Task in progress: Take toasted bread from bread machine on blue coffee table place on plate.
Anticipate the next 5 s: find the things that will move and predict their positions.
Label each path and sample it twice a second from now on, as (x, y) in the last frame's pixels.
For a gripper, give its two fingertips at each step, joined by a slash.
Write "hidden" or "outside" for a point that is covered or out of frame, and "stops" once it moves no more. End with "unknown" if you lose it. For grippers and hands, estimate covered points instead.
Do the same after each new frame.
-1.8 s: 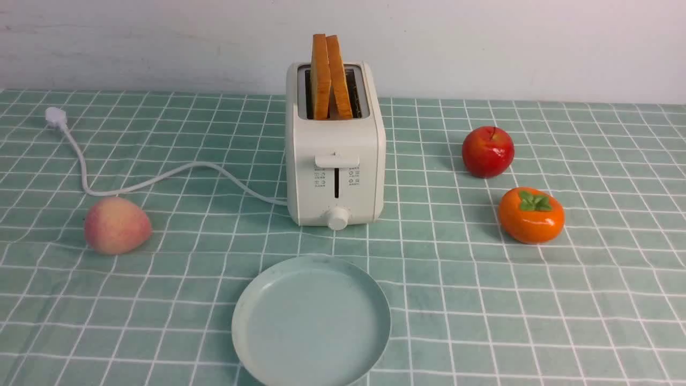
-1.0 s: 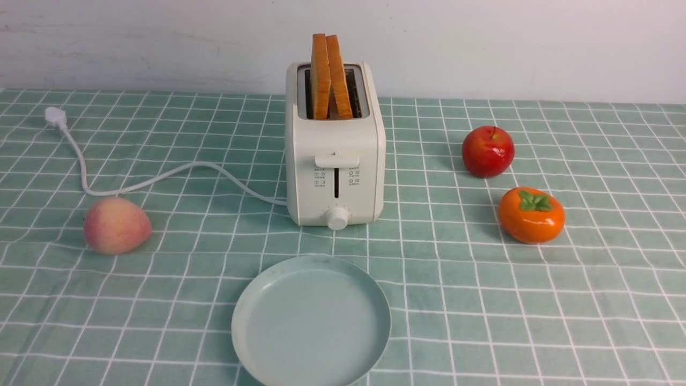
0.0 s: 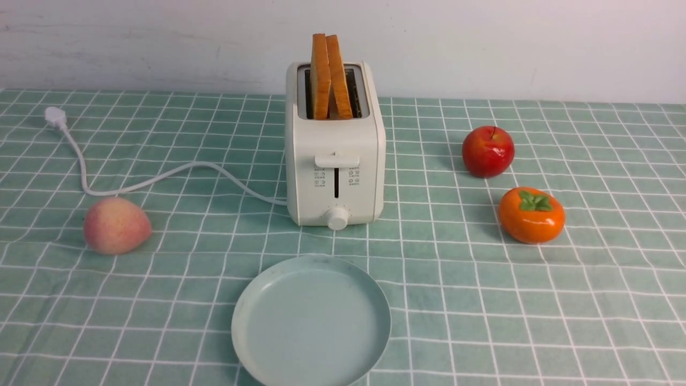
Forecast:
toasted bread slice: (320, 81) (320, 81) (320, 81) (320, 81) (320, 81) (319, 81) (309, 69) (298, 55) (319, 158) (346, 279) (330, 303)
toasted bread slice: (340, 81) (340, 81) (340, 81) (340, 81) (340, 81) (340, 81) (346, 81) (354, 79) stops
robot's left gripper: outside outside (83, 301)/(83, 301) (247, 172)/(247, 172) (300, 85)/(309, 85) (304, 88)/(339, 87) (303, 83)/(317, 85) (286, 23)/(291, 23) (230, 113)/(236, 113) (317, 263)/(321, 262) (281, 296)/(311, 294)

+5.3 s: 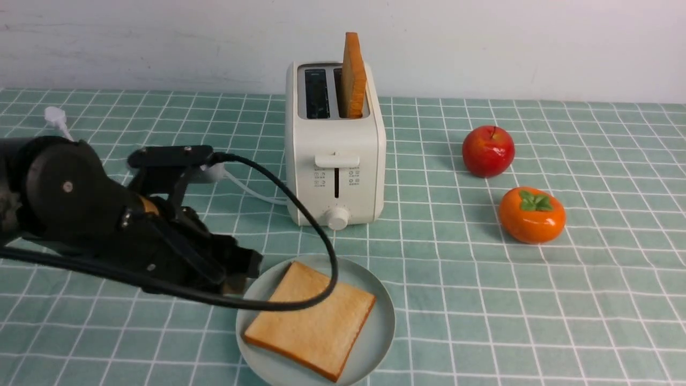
toasted bread slice: (354, 79) (354, 79) (354, 79) (354, 79) (355, 79) (410, 30) (417, 66) (352, 228) (311, 271) (303, 290) (324, 307)
robot's left gripper: (218, 281)/(247, 283) (83, 290)/(83, 290) (19, 356)/(19, 356) (18, 357)/(18, 357) (10, 353)/(10, 353) (3, 350)/(3, 350) outside outside outside outside outside
robot's right gripper: outside (621, 122)/(627, 123) (453, 40)/(465, 41) (361, 61)/(398, 65) (347, 74)/(382, 80) (368, 69)/(376, 70) outside (389, 215)/(394, 217) (341, 266)/(346, 268) (334, 245)/(340, 247) (332, 278)/(356, 283)

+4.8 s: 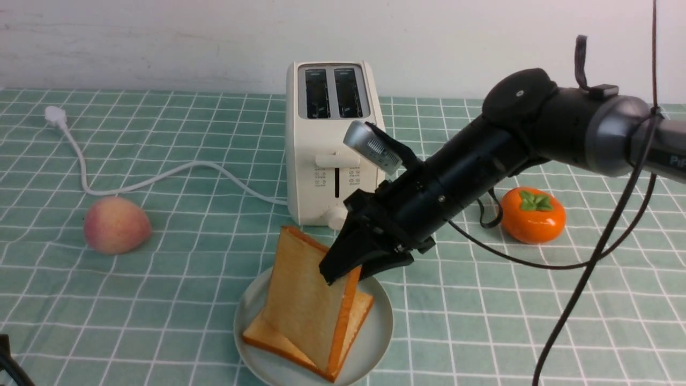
toasted bread slice: (310, 299) (344, 318) stops
robot's left gripper: outside outside outside (12, 279)/(12, 279) (13, 270)/(13, 270) (11, 273)/(11, 273) outside outside stops
robot's right gripper: (325, 273)/(341, 278) (391, 228)/(424, 224) outside outside outside outside outside outside outside outside outside

